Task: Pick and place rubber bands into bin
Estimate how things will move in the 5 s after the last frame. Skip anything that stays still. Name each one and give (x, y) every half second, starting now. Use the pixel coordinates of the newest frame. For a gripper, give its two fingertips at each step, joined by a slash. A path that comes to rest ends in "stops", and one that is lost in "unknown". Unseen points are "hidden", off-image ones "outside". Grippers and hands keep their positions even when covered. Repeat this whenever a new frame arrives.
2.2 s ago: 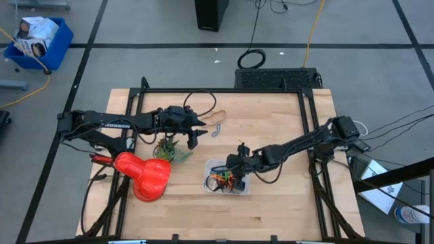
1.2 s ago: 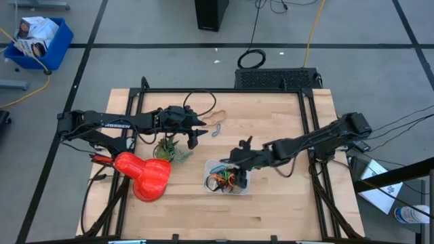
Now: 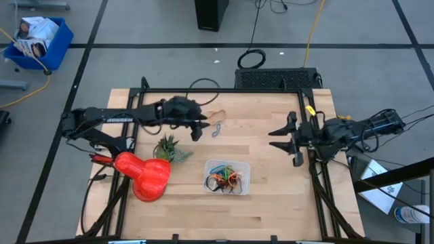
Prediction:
blue rubber band: (216, 130) hidden hidden hidden hidden hidden (226, 124) (231, 129) (227, 161) (225, 170) (226, 171)
robot's left gripper: (208, 119)/(210, 125) (215, 126)/(219, 130) (213, 131)/(218, 134) (211, 134)/(216, 138) (213, 135)/(214, 136) (215, 136)/(215, 136) (226, 118)/(226, 118) (227, 133)/(227, 133) (222, 163)/(222, 163) (219, 179)/(219, 179) (219, 178)/(219, 178)
robot's right gripper: (269, 142)/(268, 135) (273, 135)/(273, 127) (273, 134)/(273, 127) (273, 134)/(273, 127) (273, 134)/(273, 126) (273, 134)/(273, 126) (273, 134)/(273, 126) (273, 134)/(273, 126) (272, 131)/(272, 123) (269, 132)/(270, 125) (268, 132)/(269, 125)

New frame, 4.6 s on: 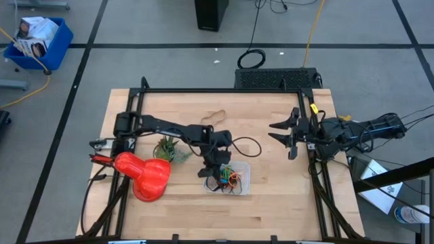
wide tan rubber band: (214, 119) (214, 119) (214, 119) (214, 119) (214, 119) (214, 119) (214, 119) hidden hidden hidden (216, 108)
robot's left gripper: (219, 180)/(219, 180) (220, 176)/(220, 177) (221, 171)/(221, 175) (225, 160)/(224, 167) (228, 141)/(227, 149) (211, 121)/(214, 128) (209, 117)/(213, 122) (209, 122)/(213, 128) (210, 125)/(212, 127) (214, 127)/(214, 127) (227, 113)/(227, 113)

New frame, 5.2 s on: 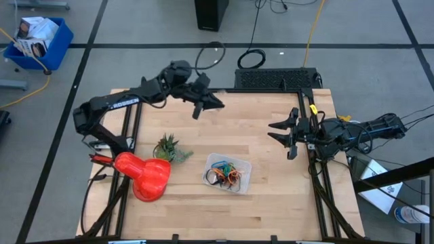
wide tan rubber band: (216, 108) (220, 117) (222, 139) (224, 163) (225, 178) (225, 177) (226, 177) (226, 177) (228, 175) stops
robot's left gripper: (224, 106)/(224, 106) (218, 121)/(217, 121) (215, 145)/(215, 145) (223, 172)/(222, 172) (228, 177)/(228, 177) (230, 177)/(230, 177) (230, 177)/(230, 177) (231, 176)/(231, 176) (233, 175)/(233, 175) (234, 173)/(234, 174) (236, 167)/(235, 168)

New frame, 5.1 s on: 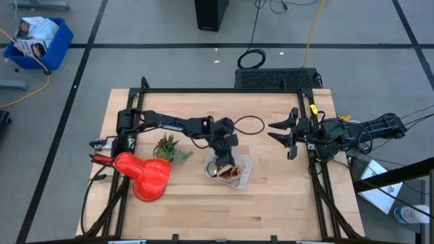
robot's left gripper: (234, 164)/(234, 165) (229, 160)/(229, 161) (229, 159)/(229, 160) (229, 158)/(229, 160) (230, 149)/(231, 155) (211, 110)/(211, 117) (187, 110)/(186, 117) (174, 112)/(174, 118) stops

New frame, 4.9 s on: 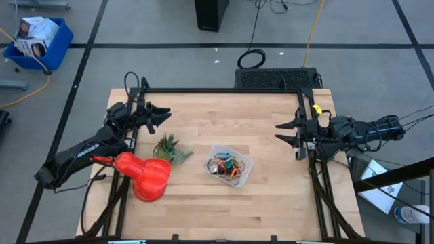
robot's left gripper: (171, 110)/(172, 114) (174, 116)/(174, 121) (177, 124)/(176, 129) (177, 128)/(176, 134) (177, 128)/(177, 133) (172, 124)/(172, 129) (168, 121)/(168, 126) (166, 117)/(167, 122) stops
robot's right gripper: (275, 135)/(275, 127) (275, 135)/(275, 127) (275, 135)/(275, 127) (273, 137)/(273, 129) (278, 135)/(278, 128) (280, 135)/(280, 127) (280, 134)/(280, 127) (280, 128)/(281, 121) (278, 119)/(281, 113) (273, 121)/(276, 116) (275, 118)/(278, 113)

